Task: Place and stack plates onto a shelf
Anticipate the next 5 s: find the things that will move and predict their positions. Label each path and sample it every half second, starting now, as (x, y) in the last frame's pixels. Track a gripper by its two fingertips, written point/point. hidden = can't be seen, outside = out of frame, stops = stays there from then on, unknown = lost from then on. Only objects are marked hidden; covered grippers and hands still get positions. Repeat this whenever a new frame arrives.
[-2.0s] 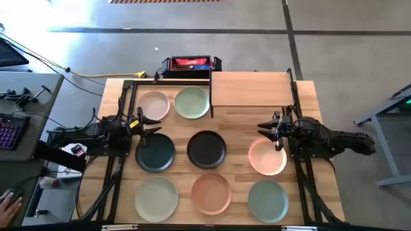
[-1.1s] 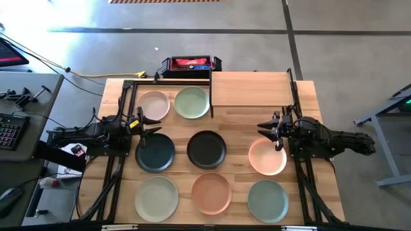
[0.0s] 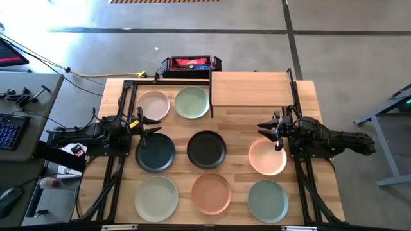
robot's left gripper: (162, 123)/(162, 128) (162, 123)/(162, 128) (160, 118)/(160, 121) (159, 115)/(159, 117) (157, 111)/(157, 112) (139, 94)/(138, 96) (144, 91)/(145, 94) (168, 98)/(170, 102) stops
robot's right gripper: (258, 131)/(257, 126) (258, 131)/(257, 126) (258, 130)/(257, 126) (258, 129)/(257, 126) (258, 129)/(257, 126) (270, 120)/(269, 115) (265, 121)/(266, 117) (258, 128)/(258, 123) (260, 136)/(262, 131) (260, 141)/(261, 136) (257, 142)/(257, 137)

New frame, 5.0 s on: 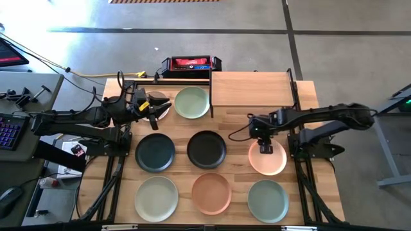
peach plate: (267, 157) (267, 157) (266, 157) (263, 158) (261, 160) (256, 153) (250, 139) (249, 115) (261, 89) (269, 80) (268, 83)
robot's left gripper: (170, 100)/(172, 104) (170, 100)/(172, 104) (170, 100)/(172, 104) (170, 101)/(172, 105) (170, 101)/(172, 105) (170, 100)/(172, 104) (170, 101)/(172, 104) (174, 103)/(176, 107) (177, 105)/(179, 109) (177, 105)/(179, 109) (179, 111)/(180, 115)
robot's right gripper: (257, 142)/(257, 137) (256, 144)/(256, 138) (257, 144)/(256, 139) (257, 143)/(257, 143) (259, 142)/(259, 142) (261, 136)/(261, 136) (262, 128)/(262, 128) (266, 103)/(266, 103) (282, 81)/(282, 81) (290, 83)/(290, 83) (288, 83)/(288, 83)

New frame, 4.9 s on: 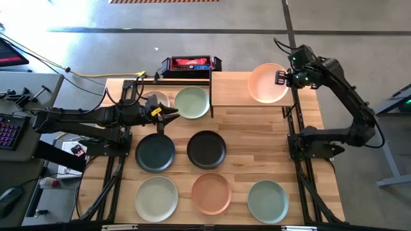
robot's right gripper: (288, 83)/(288, 83) (288, 84)/(288, 84) (288, 85)/(288, 85) (289, 86)/(289, 86) (288, 87)/(288, 87) (288, 87)/(288, 87) (288, 88)/(288, 88) (288, 89)/(288, 89) (287, 89)/(287, 89) (284, 90)/(286, 90) (271, 100)/(274, 100)

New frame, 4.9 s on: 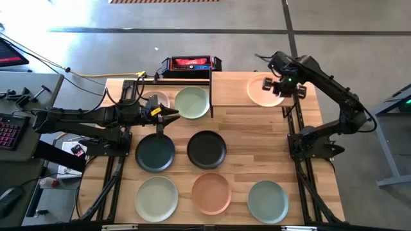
robot's left gripper: (179, 112)/(180, 116) (179, 112)/(180, 116) (179, 112)/(180, 116) (179, 112)/(180, 116) (174, 117)/(175, 121) (162, 122)/(165, 124) (157, 117)/(160, 119) (157, 117)/(160, 119) (158, 119)/(161, 121) (157, 121)/(159, 122) (159, 123)/(160, 123)
robot's right gripper: (276, 96)/(278, 97) (259, 107)/(261, 107) (257, 108)/(259, 108) (262, 106)/(264, 105) (253, 119)/(255, 118) (243, 128)/(245, 127) (242, 128)/(243, 127) (241, 127)/(242, 125) stops

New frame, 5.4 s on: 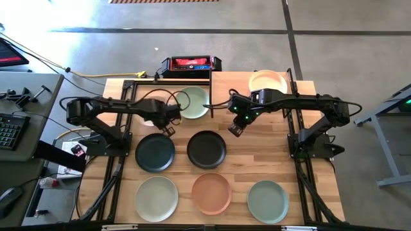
pale pink plate: (157, 111) (167, 112) (180, 121) (185, 133) (187, 141) (188, 141) (189, 137) (190, 132) (191, 130) (192, 130) (195, 131)
robot's left gripper: (164, 123)/(164, 123) (171, 129)/(171, 129) (175, 141)/(175, 141) (172, 151)/(172, 152) (173, 156)/(173, 156) (173, 156)/(173, 156) (175, 151)/(175, 151) (177, 146)/(177, 146) (177, 145)/(177, 145) (178, 143)/(177, 144) (178, 142)/(176, 148)
robot's right gripper: (236, 125)/(237, 123) (234, 124)/(235, 123) (233, 124)/(234, 122) (222, 130)/(227, 127) (206, 127)/(208, 125) (208, 108)/(211, 106) (207, 123)/(211, 120) (207, 123)/(211, 121) (209, 122)/(210, 122) stops

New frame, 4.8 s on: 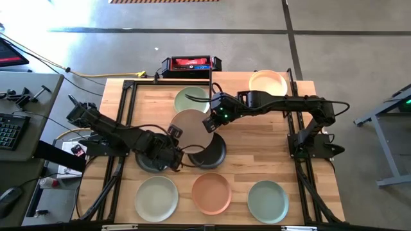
pale pink plate: (192, 131) (198, 130) (216, 112) (232, 95) (246, 81) (250, 80) (257, 80) (263, 80) (267, 81) stops
robot's left gripper: (177, 145)/(175, 149) (181, 139)/(179, 145) (183, 134)/(182, 140) (183, 122)/(184, 129) (172, 109)/(173, 115) (158, 97)/(159, 103) (150, 90)/(152, 96) stops
robot's right gripper: (209, 122)/(209, 122) (215, 119)/(215, 119) (226, 108)/(226, 108) (251, 83)/(251, 83) (264, 75)/(264, 75) (268, 78)/(268, 78) (272, 87)/(272, 87) (280, 88)/(280, 88) (284, 88)/(284, 88) stops

